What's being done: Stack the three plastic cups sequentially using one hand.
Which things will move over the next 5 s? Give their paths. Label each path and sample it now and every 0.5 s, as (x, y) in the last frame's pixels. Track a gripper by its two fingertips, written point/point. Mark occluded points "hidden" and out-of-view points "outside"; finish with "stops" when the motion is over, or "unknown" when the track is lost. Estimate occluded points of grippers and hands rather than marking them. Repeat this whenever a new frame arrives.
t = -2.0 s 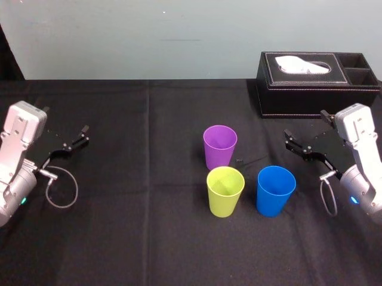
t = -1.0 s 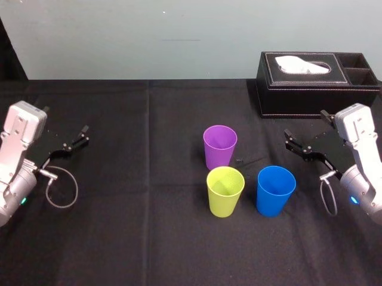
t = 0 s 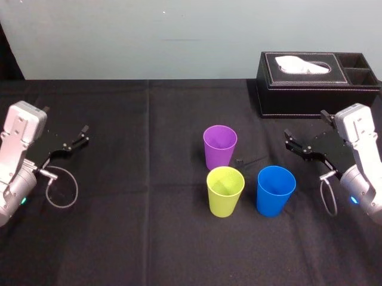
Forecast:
robot's right gripper: (287, 131)/(320, 114) (290, 124)/(324, 107) (307, 154)/(338, 135) (320, 202)/(346, 177) (302, 219)/(325, 194) (285, 218)/(308, 192) (278, 213)/(301, 188) (271, 209)/(295, 185) (266, 208)/(290, 185) (260, 205)/(284, 183) (257, 202)/(281, 180)

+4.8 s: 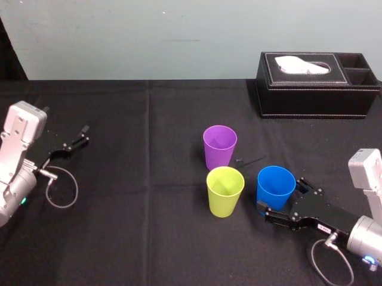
blue plastic cup: (275, 190) (275, 190) (275, 189) (276, 181) (270, 146) (249, 117) (231, 109) (225, 111) (222, 117) (220, 125) (220, 138)
robot's right gripper: (258, 203)/(282, 181) (257, 201)/(281, 180) (260, 198)/(278, 183) (262, 193)/(279, 177) (257, 155)/(275, 140) (234, 119)/(252, 106) (214, 116)/(232, 104) (210, 116)/(228, 104) (209, 124)/(226, 110) (207, 128)/(224, 115) (205, 130)/(228, 112)

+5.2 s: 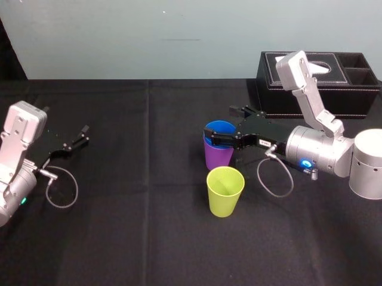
robot's right gripper: (205, 130)/(228, 111) (217, 136)/(241, 114) (252, 179)/(273, 153) (256, 208)/(276, 181) (245, 224)/(263, 194) (236, 220)/(255, 191) (227, 217)/(247, 189) (219, 211)/(239, 185) (213, 205)/(234, 180) (207, 201)/(229, 177) (209, 199)/(227, 179)

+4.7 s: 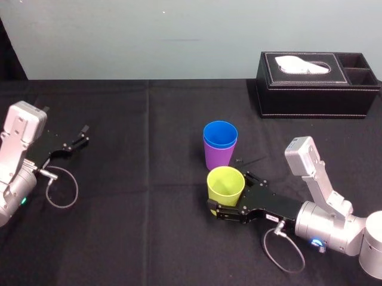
lime green plastic cup: (225, 191) (226, 187) (227, 167) (229, 128) (229, 105) (227, 109) (225, 114) (223, 118) (221, 133) (220, 139) (220, 139)
robot's right gripper: (208, 201)/(229, 177) (211, 197)/(226, 180) (210, 187)/(225, 167) (212, 138)/(229, 119) (212, 114)/(229, 97) (210, 116)/(226, 101) (208, 123)/(224, 107) (208, 126)/(224, 110) (206, 129)/(228, 106) (215, 124)/(239, 103) (258, 124)/(289, 112)

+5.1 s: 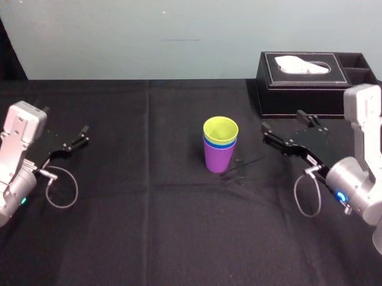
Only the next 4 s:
robot's right gripper: (263, 125)/(296, 114) (276, 139)/(310, 133) stops

